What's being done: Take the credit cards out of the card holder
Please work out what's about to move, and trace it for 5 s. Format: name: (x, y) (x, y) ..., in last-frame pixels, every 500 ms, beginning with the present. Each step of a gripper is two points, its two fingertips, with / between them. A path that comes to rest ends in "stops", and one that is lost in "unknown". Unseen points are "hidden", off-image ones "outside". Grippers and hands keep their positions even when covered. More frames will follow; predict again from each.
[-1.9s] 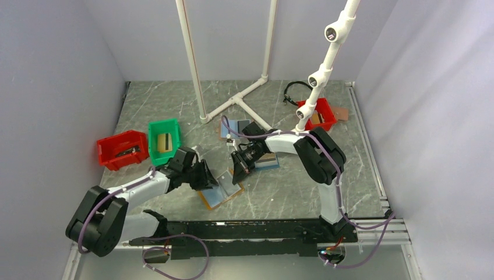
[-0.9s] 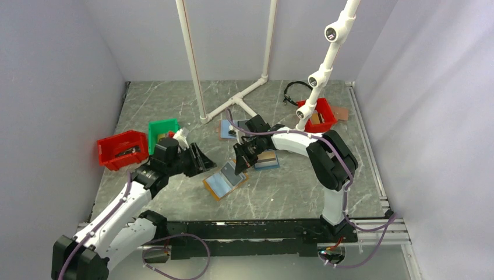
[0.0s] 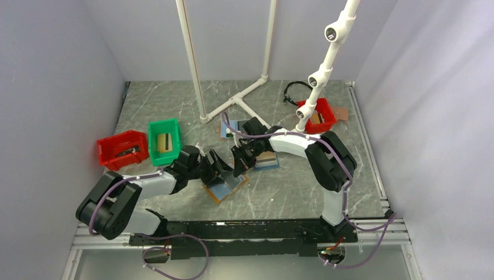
orange card holder with blue pockets: (226, 185) (226, 186) (226, 187) (227, 187) (232, 186) (233, 186) (233, 186) (234, 185) (233, 180) stops
robot's left gripper: (224, 180)/(234, 170) (219, 181)/(228, 169) (221, 180)/(227, 170) (218, 183)/(219, 182) (227, 179)/(227, 179) (226, 182)/(231, 179) (227, 183)/(227, 183) (226, 180)/(226, 180) (227, 175)/(227, 175) (223, 177)/(224, 176) (220, 180)/(220, 180)
robot's right gripper: (234, 176)/(234, 176) (230, 179)/(231, 178) (226, 185)/(228, 184) (228, 185)/(231, 182) (233, 180)/(236, 178) stops

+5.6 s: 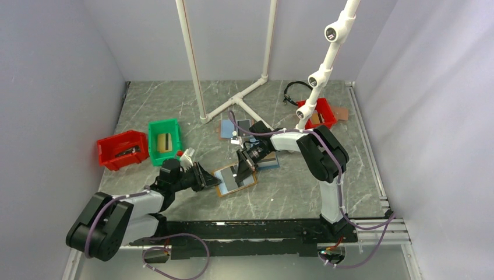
orange card holder with blue pockets: (235, 179) (232, 180) (230, 182) (228, 188) stops
silver card with dark stripe: (243, 176) (241, 176) (238, 178) (234, 182) stops
robot's left gripper: (219, 182)/(221, 181) (223, 179)/(223, 179) (220, 181)/(220, 181) (217, 187)/(217, 187) (202, 179)/(211, 173) (201, 177)/(213, 169) (209, 175)/(217, 168) (212, 171)/(219, 167) (222, 174)/(229, 171) (228, 172)/(232, 172) (227, 169)/(227, 169)

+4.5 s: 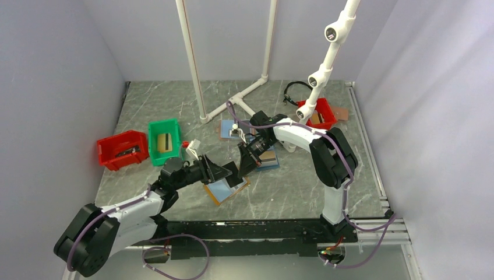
black credit card: (232, 174) (229, 172) hidden hidden hidden hidden hidden hidden (125, 150) stops
robot's left gripper: (228, 172)/(231, 172) (226, 169)/(226, 169) (163, 138)/(163, 138) (120, 136)/(120, 136) (114, 139)/(115, 138) (113, 140)/(123, 126) (190, 156)/(197, 150) (219, 184)/(224, 180) (224, 181)/(229, 176) stops
robot's right gripper: (238, 177)/(238, 177) (239, 179)/(240, 175) (240, 174)/(242, 166) (241, 174)/(243, 166) (241, 174)/(243, 166) (241, 174)/(243, 166) (240, 177)/(242, 169) (238, 178)/(241, 174) (239, 179)/(242, 175) (238, 179)/(239, 179) (240, 179)/(240, 179)

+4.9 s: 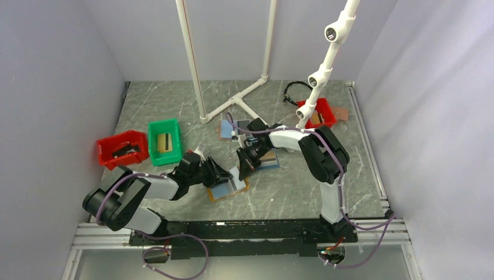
robot's left gripper: (228, 180)/(232, 176) (226, 183)/(230, 179) (229, 180)/(231, 178) (231, 182)/(231, 182) (228, 182)/(228, 182) (227, 183)/(229, 180) (227, 182)/(229, 179) (227, 178)/(227, 178) (227, 179)/(229, 178) (229, 181)/(229, 181) (222, 176)/(222, 176)

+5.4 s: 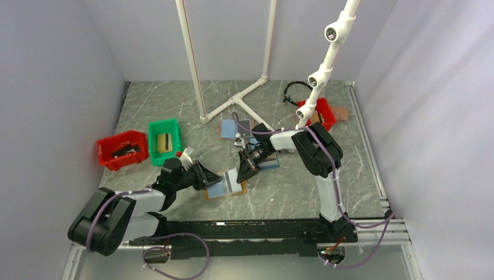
robot's left gripper: (220, 179)/(222, 178) (225, 182)/(227, 179) (226, 180)/(229, 176) (227, 178)/(227, 178) (232, 177)/(232, 177) (226, 175)/(226, 175) (222, 181)/(225, 179) (226, 184)/(230, 180) (227, 182)/(232, 178) (232, 181)/(233, 179) (234, 181)/(235, 179)
robot's right gripper: (237, 182)/(237, 182) (236, 182)/(236, 182) (236, 182)/(236, 182) (237, 182)/(238, 182) (235, 182)/(238, 183) (239, 177)/(243, 176) (241, 178)/(245, 175) (238, 178)/(242, 177) stops

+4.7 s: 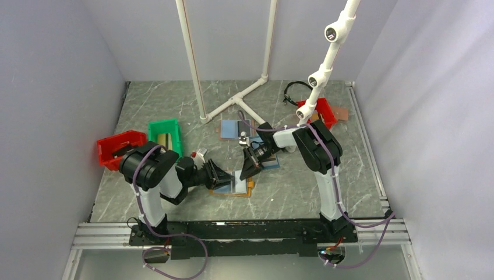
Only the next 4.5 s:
silver card with dark stripe: (239, 182) (241, 183) (242, 183) (240, 184) (237, 185) (235, 186) (233, 186) (228, 186) (224, 184) (223, 181)
robot's left gripper: (232, 181)/(235, 178) (235, 182)/(235, 182) (236, 182)/(236, 182) (232, 182)/(232, 182) (229, 183)/(229, 183) (228, 184)/(228, 184) (227, 184)/(227, 184) (222, 184)/(222, 184) (215, 178)/(215, 178) (220, 179)/(220, 179)
robot's right gripper: (240, 179)/(240, 179) (241, 180)/(241, 180) (239, 178)/(243, 179) (242, 176)/(247, 173) (246, 176)/(250, 170) (245, 182)/(244, 178) (245, 182)/(245, 182) (246, 181)/(246, 181) (249, 182)/(250, 178) (249, 182)/(244, 163)

